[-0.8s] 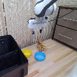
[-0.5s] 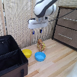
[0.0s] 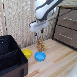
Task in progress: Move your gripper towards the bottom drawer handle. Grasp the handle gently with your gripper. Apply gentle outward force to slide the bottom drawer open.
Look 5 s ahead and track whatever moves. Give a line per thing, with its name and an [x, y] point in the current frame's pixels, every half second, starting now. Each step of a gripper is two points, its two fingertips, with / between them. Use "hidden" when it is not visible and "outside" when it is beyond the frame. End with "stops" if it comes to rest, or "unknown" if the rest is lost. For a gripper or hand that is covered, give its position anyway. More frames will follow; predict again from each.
gripper: [42, 32]/[37, 35] [44, 31]/[39, 34] [48, 30]/[43, 34] [53, 29]/[48, 34] [57, 27]/[53, 33] [62, 28]/[58, 34] [63, 33]/[60, 38] [64, 34]/[62, 40] [68, 34]/[66, 40] [70, 33]/[69, 38] [70, 33]/[69, 38]

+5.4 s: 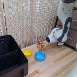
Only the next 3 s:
brown fabric drawer: [67, 36] [67, 36] [67, 36] [67, 36] [66, 37] [65, 39] [64, 39]
colorful patterned pouch: [41, 46] [41, 46] [41, 46] [41, 46] [38, 47] [36, 49] [34, 50]
gripper: [69, 33]/[68, 38] [67, 33]/[65, 39] [66, 36]/[65, 38] [66, 36]/[65, 37] [61, 38]/[60, 39] [57, 39]/[57, 40] [56, 33]/[55, 38]

